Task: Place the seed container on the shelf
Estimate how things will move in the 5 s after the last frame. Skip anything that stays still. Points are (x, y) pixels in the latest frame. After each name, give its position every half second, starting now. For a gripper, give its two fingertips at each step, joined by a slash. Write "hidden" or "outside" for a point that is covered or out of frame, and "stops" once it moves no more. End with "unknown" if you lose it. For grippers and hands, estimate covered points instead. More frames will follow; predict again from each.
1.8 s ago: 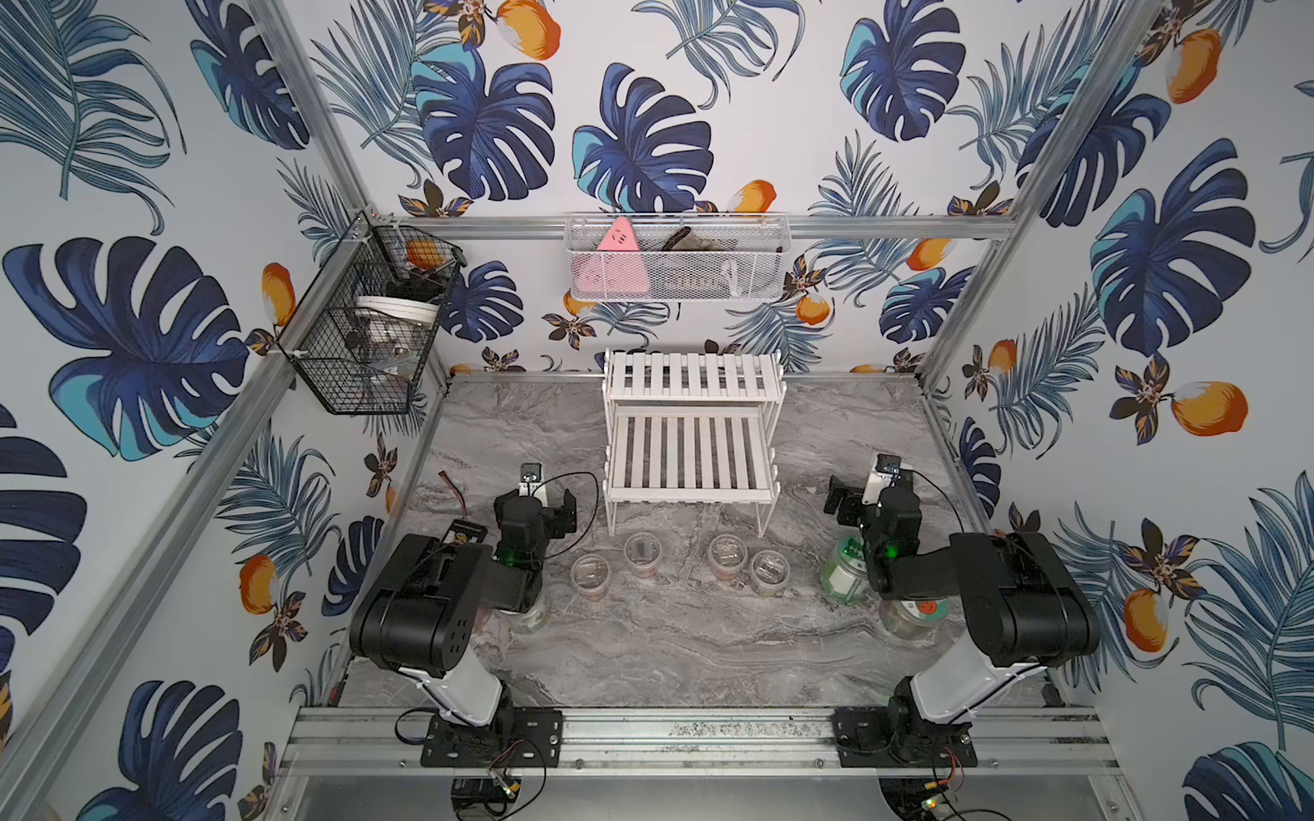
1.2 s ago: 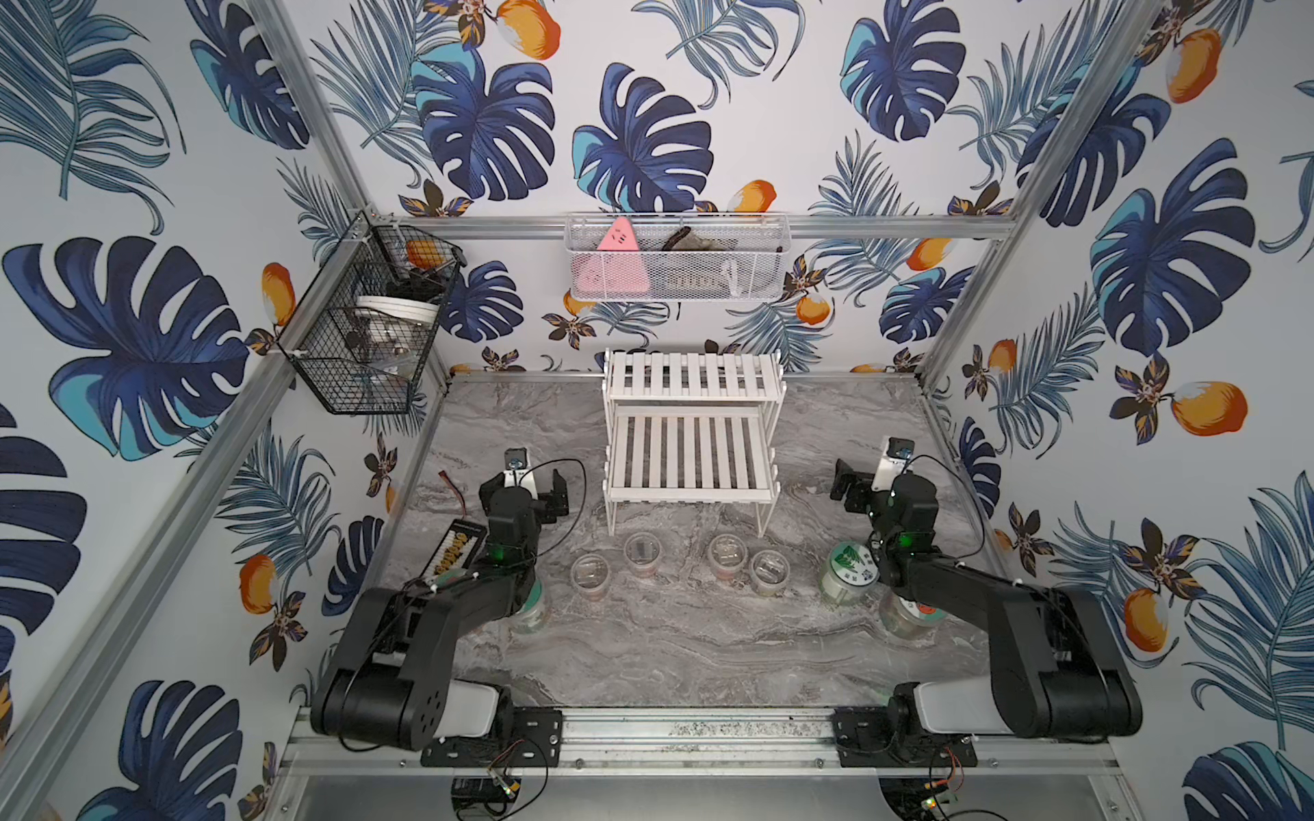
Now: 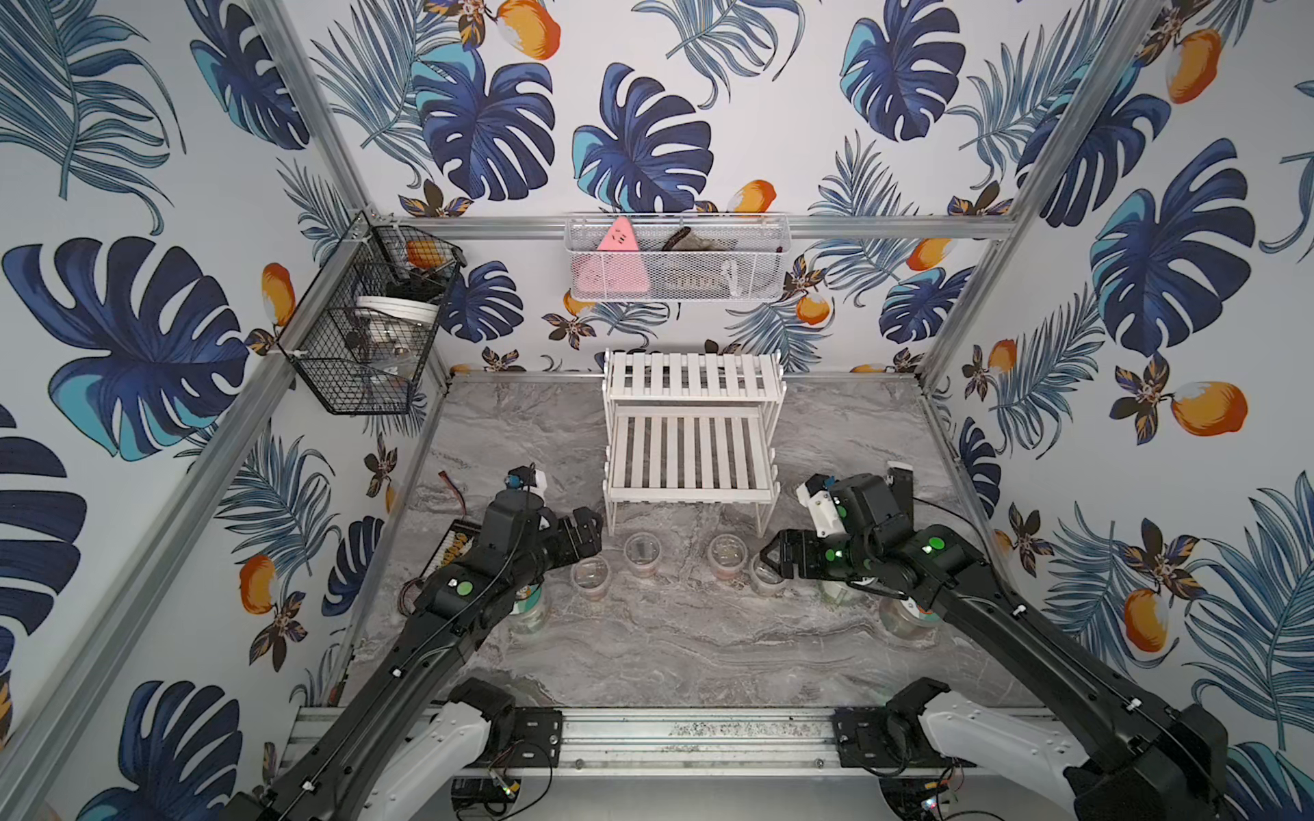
robot's left gripper: (552, 533)/(601, 519) (620, 564)/(672, 578) (660, 574)/(713, 602) (675, 571)/(726, 604) (671, 570)/(723, 603) (680, 570)/(730, 604) (681, 572)/(731, 606) (681, 573)/(732, 606) (682, 575)/(733, 607) (681, 574)/(732, 605) (675, 560)/(728, 582)

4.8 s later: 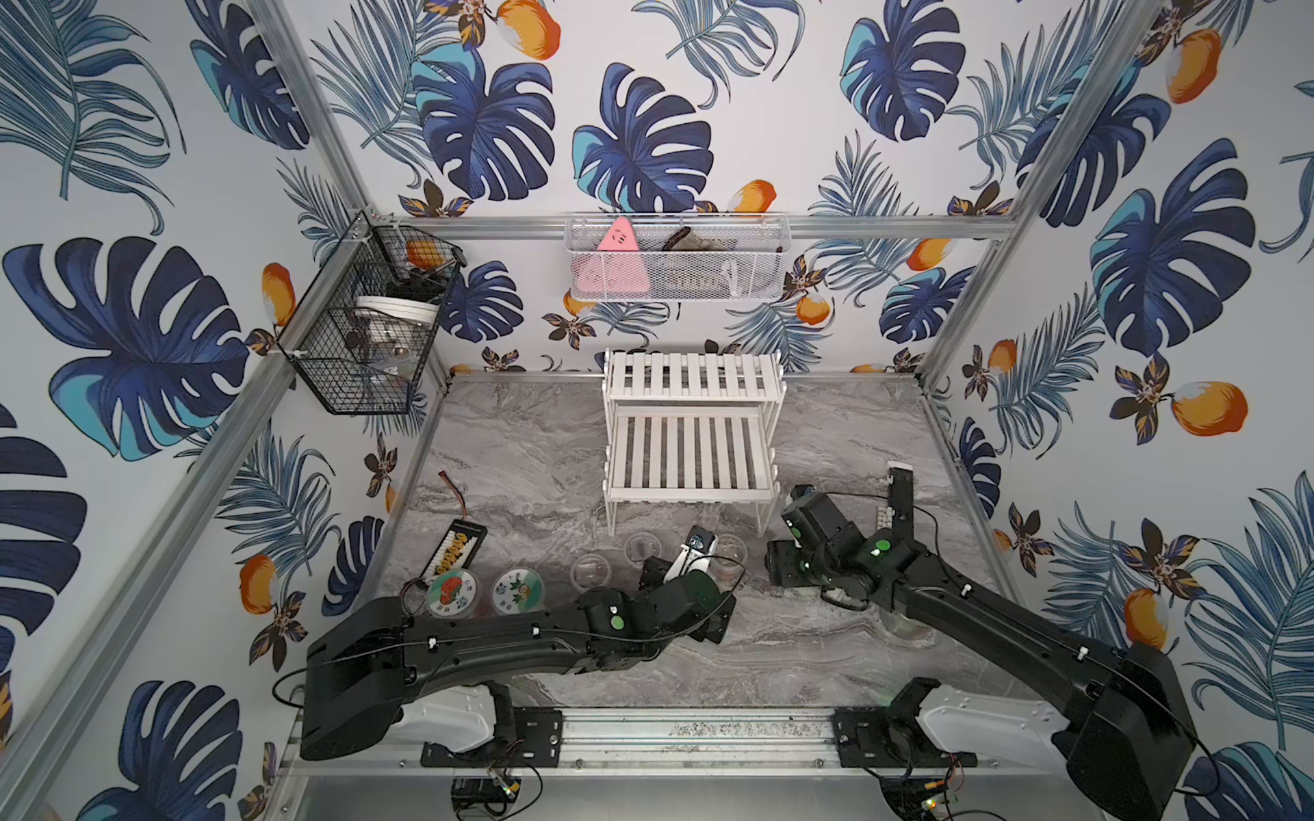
robot's left gripper: (677, 569)/(730, 596) (679, 539)/(734, 556) (685, 497)/(742, 507) (681, 465)/(737, 473) (687, 435)/(741, 441) (691, 426)/(746, 432) (693, 424)/(747, 430) (692, 418)/(744, 425) (704, 422)/(754, 428) (702, 422)/(753, 423) (695, 421)/(746, 420)
robot's right gripper: (767, 562)/(806, 560) (771, 495)/(814, 496) (742, 437)/(786, 434) (748, 392)/(791, 391) (743, 368)/(785, 368) (737, 370)/(780, 369) (737, 369)/(783, 368) (750, 369)/(795, 364) (747, 373)/(782, 367) (746, 363)/(784, 364) (745, 353)/(790, 359)

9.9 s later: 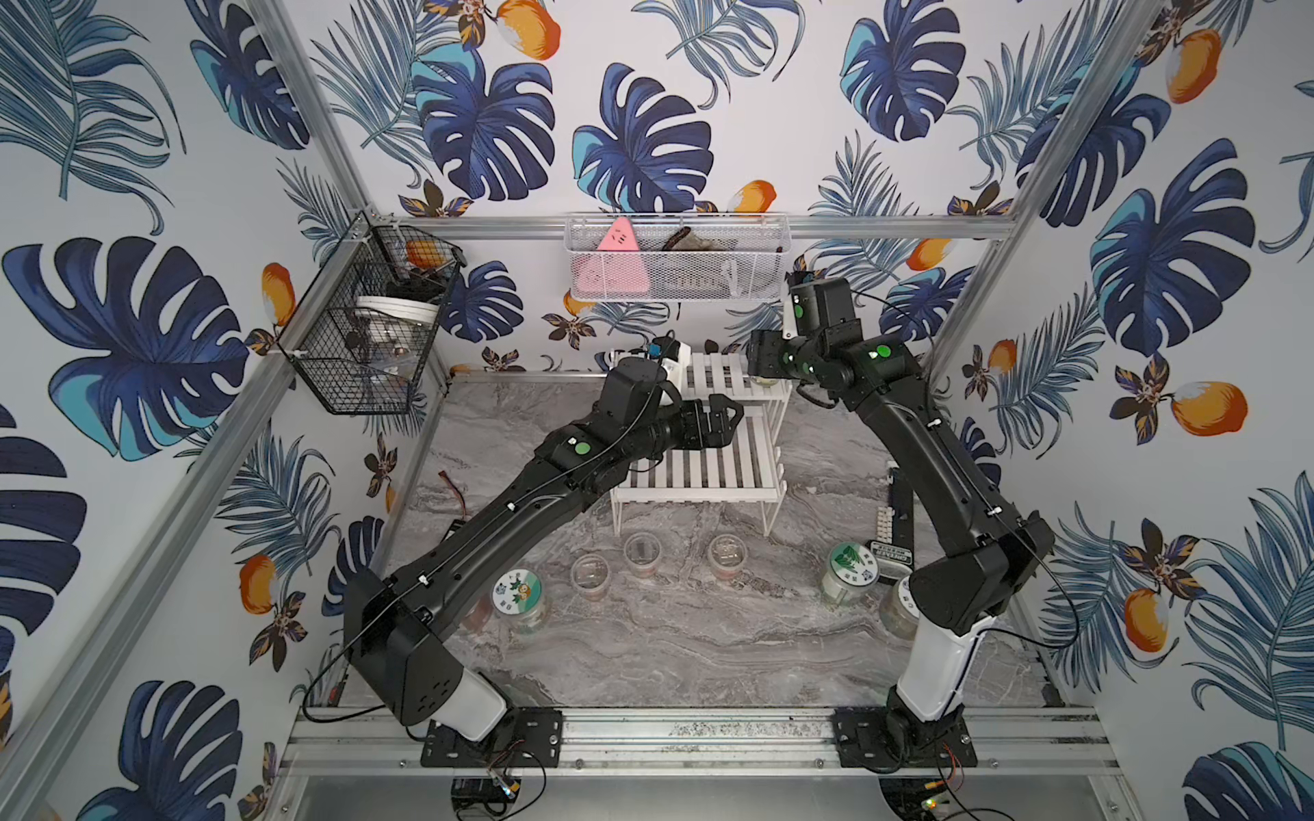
robot's left gripper: (692, 411)/(742, 410) (693, 415)/(742, 416) (677, 456)/(723, 467) (661, 495)/(706, 508) (669, 540)/(712, 559) (659, 545)/(705, 561) (651, 554)/(698, 568) stops
robot's right gripper: (748, 349)/(792, 351) (752, 343)/(803, 344) (774, 422)/(823, 416) (746, 537)/(788, 525) (740, 564)/(777, 552) (731, 575)/(768, 562) (717, 569)/(757, 556) (715, 564)/(757, 552) (714, 561)/(753, 552) (712, 557)/(749, 546) (710, 561)/(743, 548)

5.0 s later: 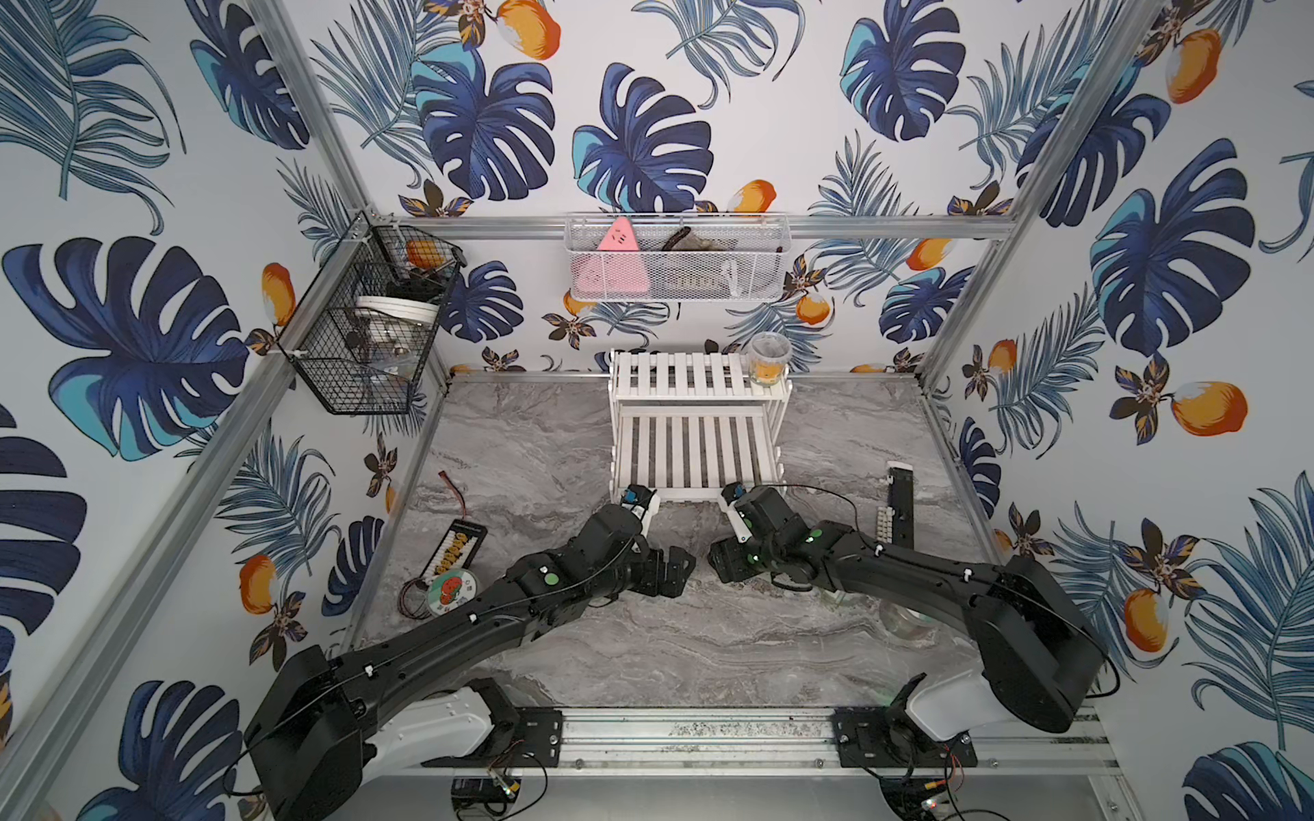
robot's left gripper: (648, 553)/(695, 564) (644, 553)/(692, 564) (647, 558)/(693, 577) (687, 565)/(727, 597) (695, 559)/(736, 594) (702, 560)/(741, 593) (703, 562)/(737, 590) (705, 553)/(739, 579) (715, 495)/(757, 521) (700, 409)/(746, 426) (685, 373)/(731, 383)
robot's right gripper: (709, 560)/(743, 547) (699, 584)/(726, 564) (704, 588)/(735, 567) (739, 560)/(771, 562) (741, 565)/(773, 572) (744, 569)/(778, 576) (745, 569)/(778, 576) (750, 561)/(785, 569) (773, 513)/(813, 520) (780, 467)/(824, 470) (762, 451)/(805, 451)

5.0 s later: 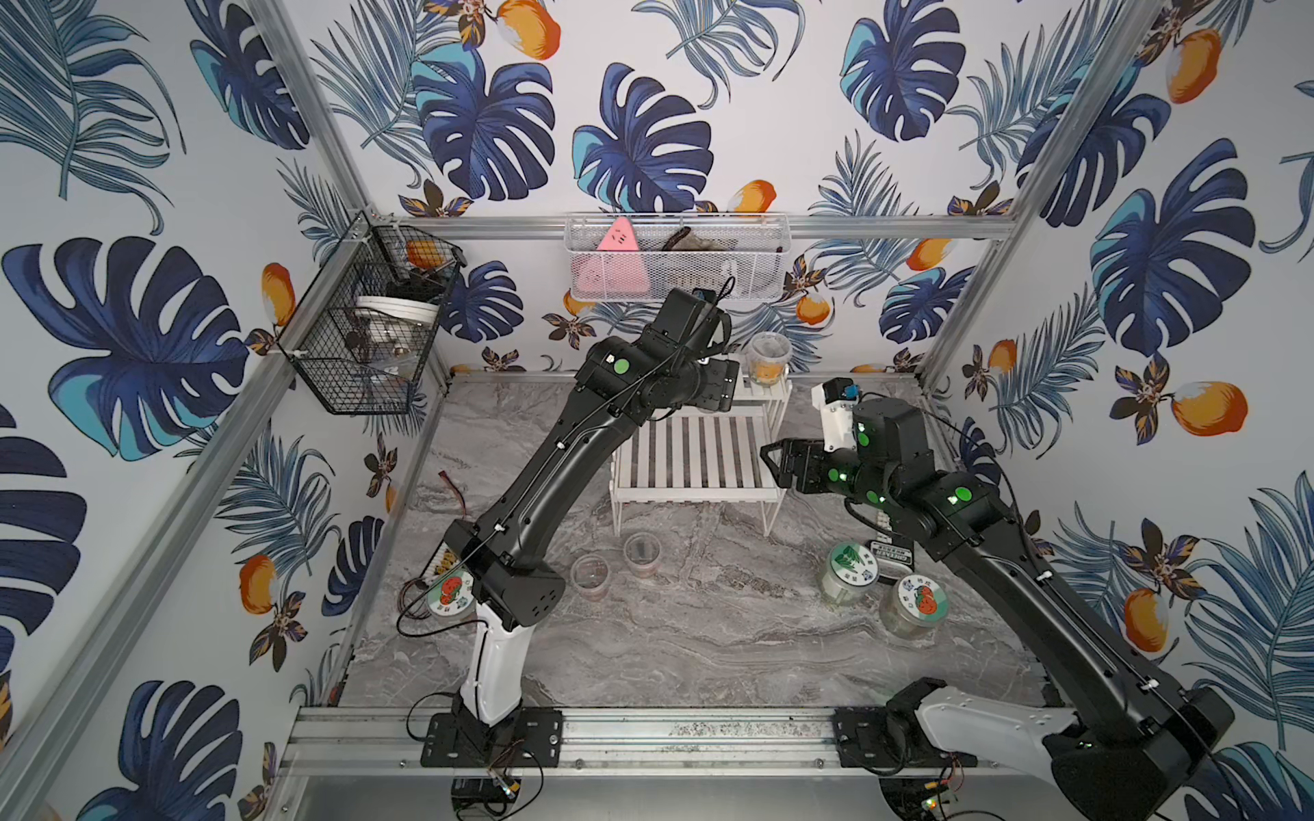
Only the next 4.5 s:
robot's left gripper: (685, 373)/(731, 383) (691, 359)/(736, 366) (697, 357)/(741, 364) (699, 354)/(743, 360) (691, 347)/(742, 354) (696, 347)/(748, 353) (691, 339)/(748, 346) (692, 353)/(743, 373) (700, 354)/(747, 377) (704, 352)/(742, 370)

